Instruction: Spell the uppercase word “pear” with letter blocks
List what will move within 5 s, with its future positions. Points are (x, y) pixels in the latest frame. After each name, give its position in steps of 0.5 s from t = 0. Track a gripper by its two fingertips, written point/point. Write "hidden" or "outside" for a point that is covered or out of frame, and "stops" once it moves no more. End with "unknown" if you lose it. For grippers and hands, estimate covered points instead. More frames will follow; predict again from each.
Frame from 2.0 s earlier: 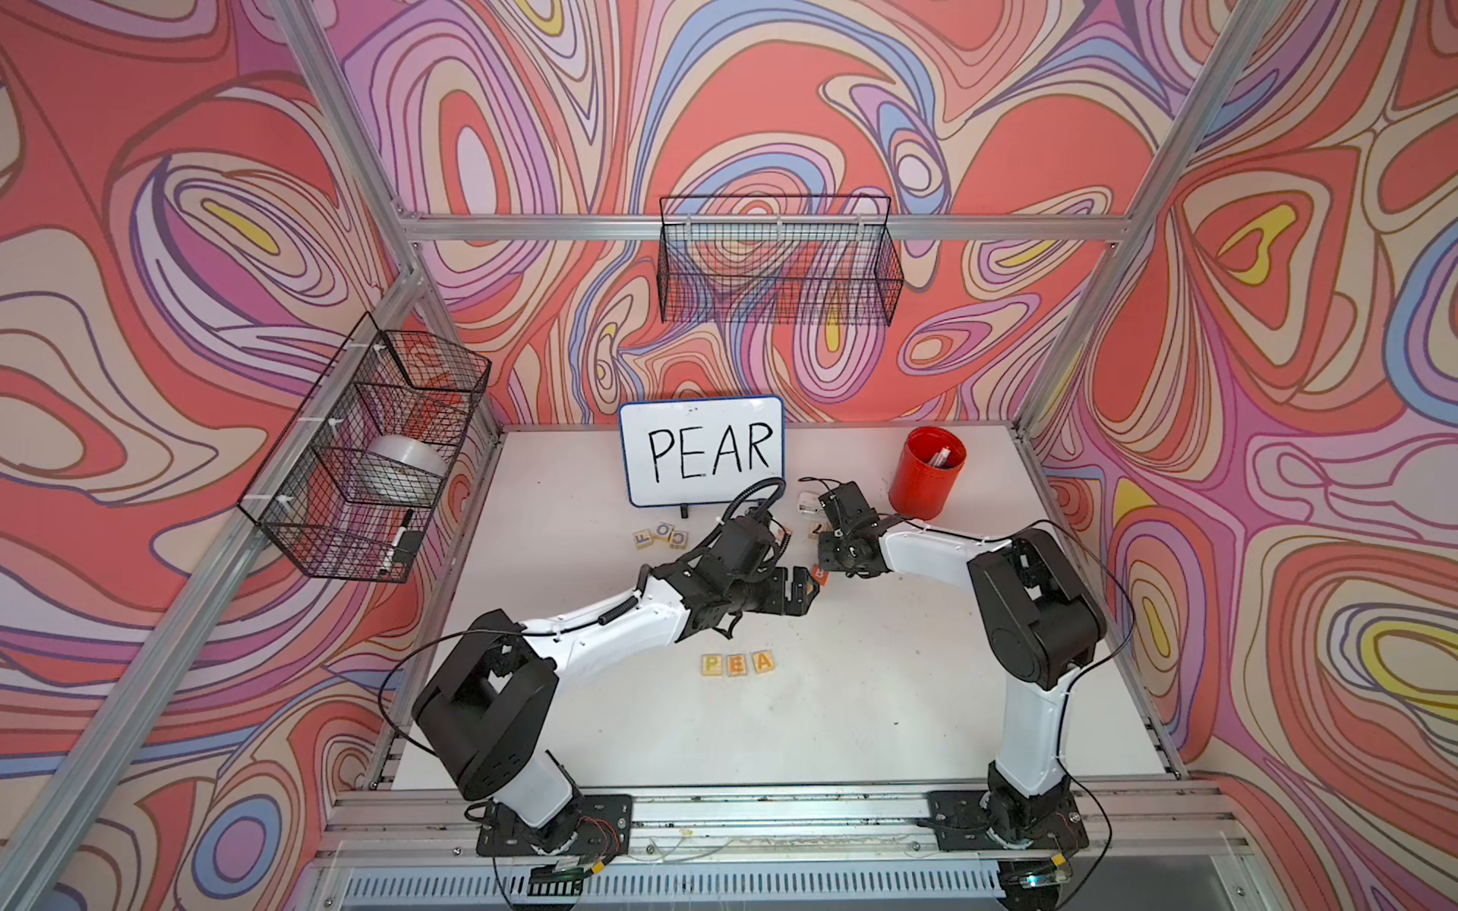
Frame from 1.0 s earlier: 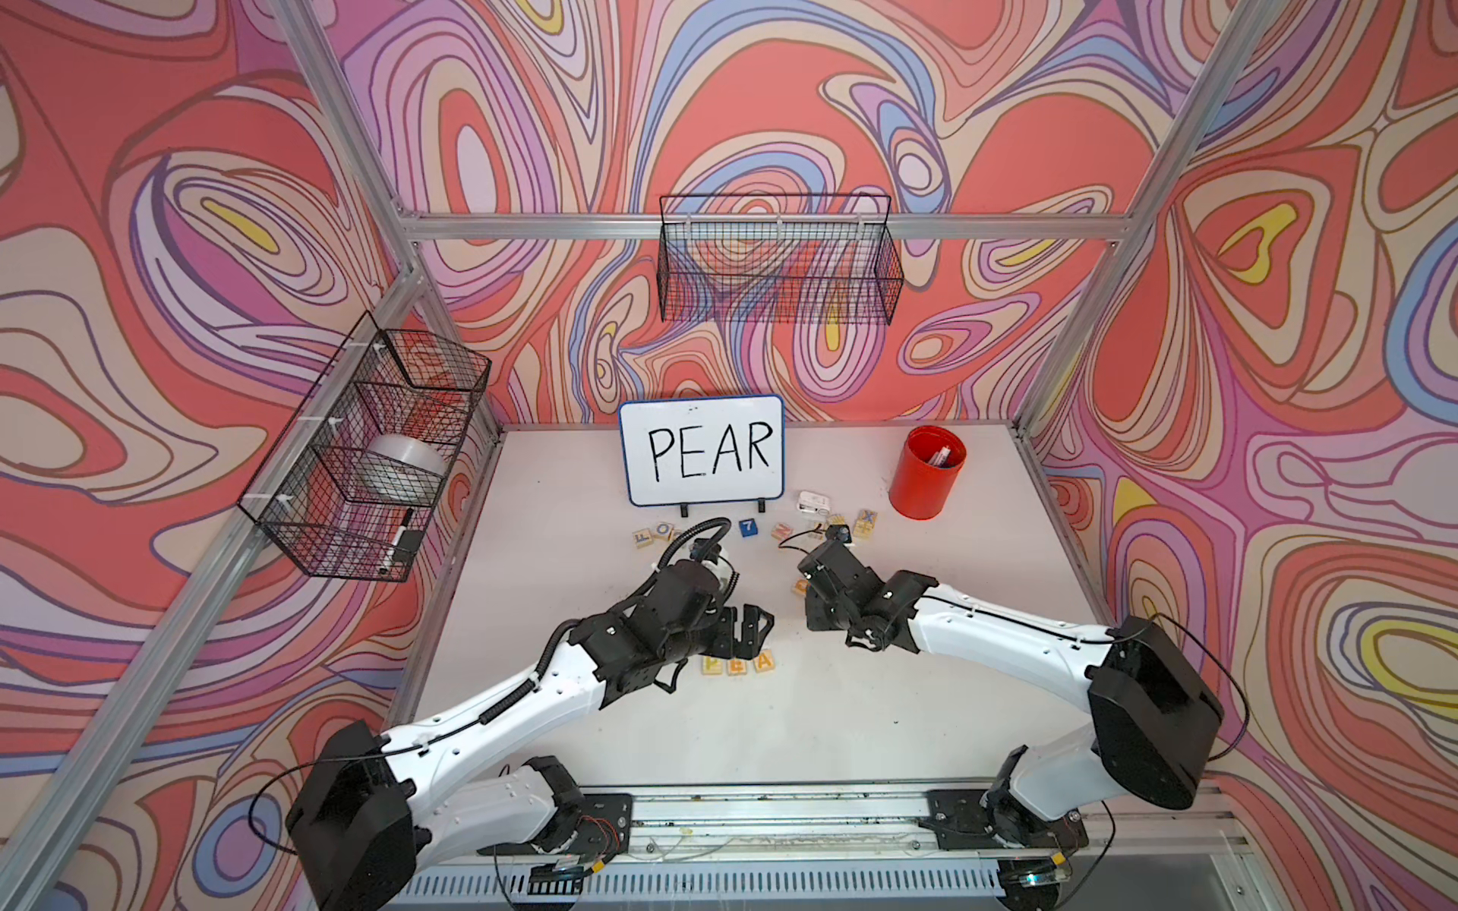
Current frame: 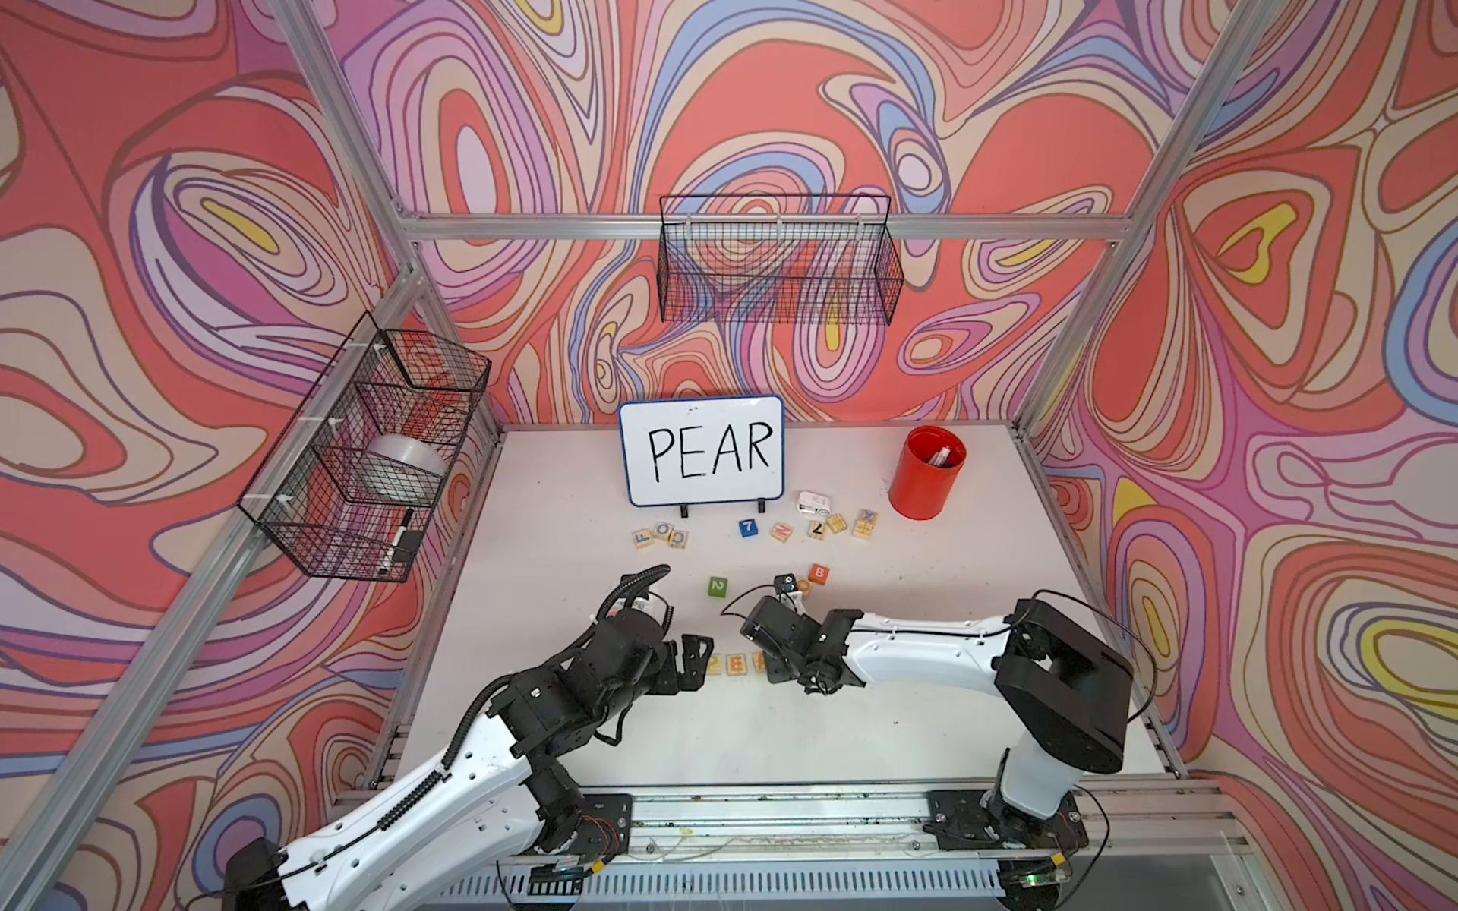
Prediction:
robot's right gripper: (777, 652)/(794, 649) (771, 660)/(787, 656) (770, 661)/(786, 657) (767, 660)/(783, 657) (764, 661)/(783, 658) (763, 645)/(790, 641) (778, 629)/(814, 623) (785, 629)/(819, 622) (778, 644)/(810, 634) (772, 646)/(804, 636) (775, 655)/(808, 647)

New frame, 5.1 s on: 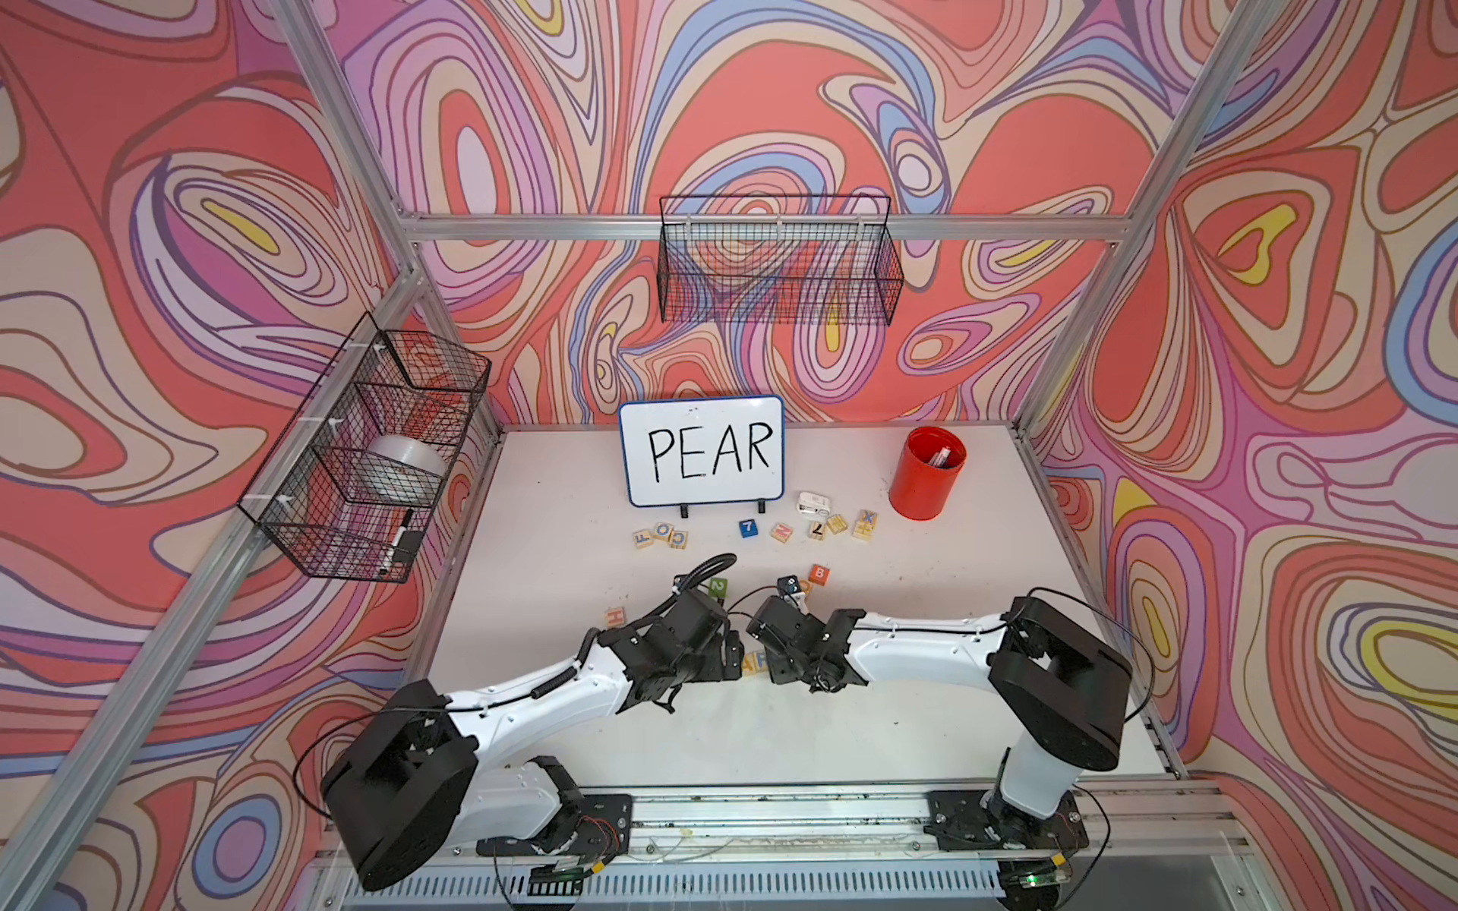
robot's left gripper: (682, 655)/(738, 652) (703, 646)/(757, 639) (707, 650)/(760, 641) (707, 650)/(760, 641) (695, 646)/(749, 637) (689, 658)/(744, 646) (697, 657)/(751, 648) (703, 651)/(757, 642) (691, 653)/(745, 640) (703, 679)/(757, 663) (725, 694)/(774, 667)

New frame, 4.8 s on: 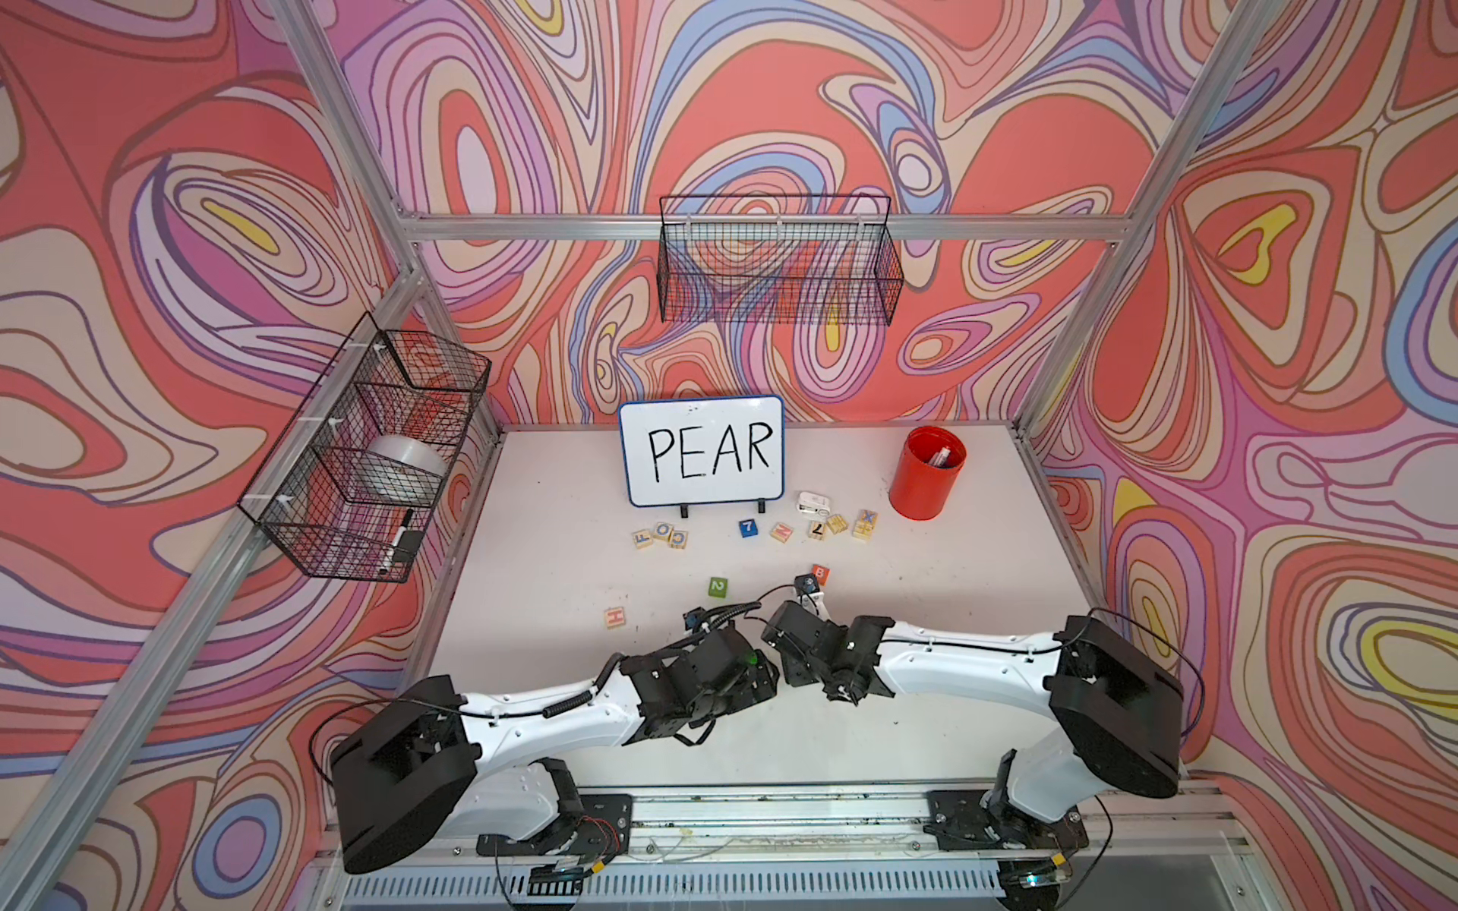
robot's left gripper: (721, 696)/(772, 675) (729, 695)/(775, 665) (728, 687)/(774, 657) (727, 686)/(775, 657) (700, 662)/(751, 636) (679, 663)/(733, 643) (692, 663)/(746, 646) (697, 666)/(751, 650) (695, 654)/(750, 640) (709, 635)/(764, 624) (710, 638)/(764, 625)

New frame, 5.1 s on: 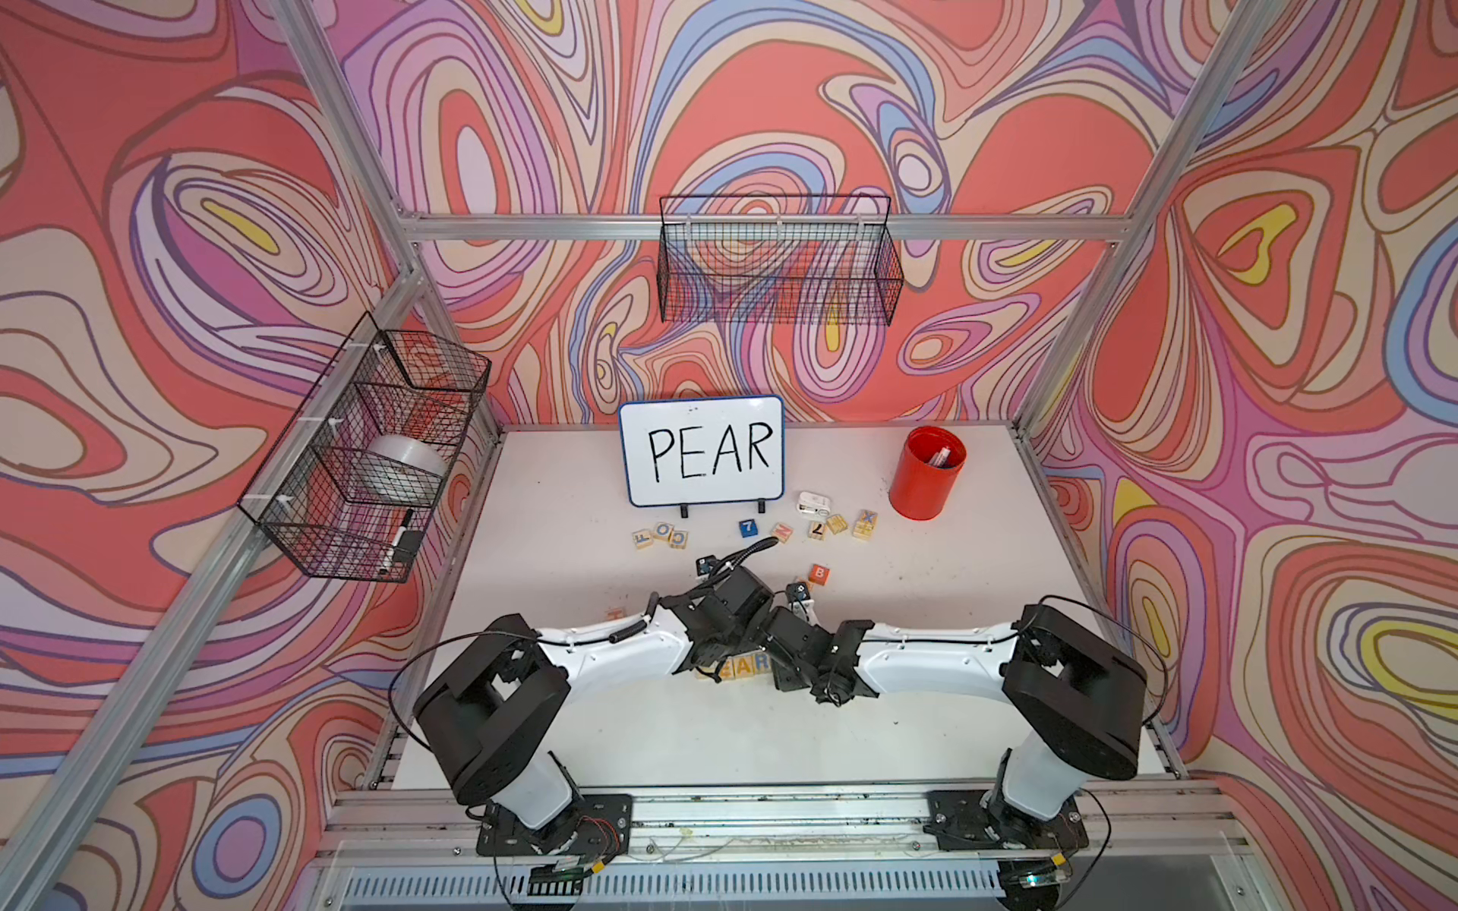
robot's left gripper: (710, 640)/(764, 625) (709, 647)/(761, 628) (707, 651)/(759, 630) (708, 651)/(760, 629) (693, 625)/(747, 605) (578, 576)/(643, 557) (513, 579)/(576, 559) (529, 582)/(587, 569) (551, 562)/(608, 558) stops
robot's right gripper: (779, 661)/(814, 654) (779, 661)/(814, 654) (779, 661)/(814, 654) (779, 661)/(814, 653) (788, 627)/(828, 621) (879, 542)/(935, 552) (957, 538)/(1017, 559) (949, 546)/(1006, 563) (928, 523)/(984, 532) stops

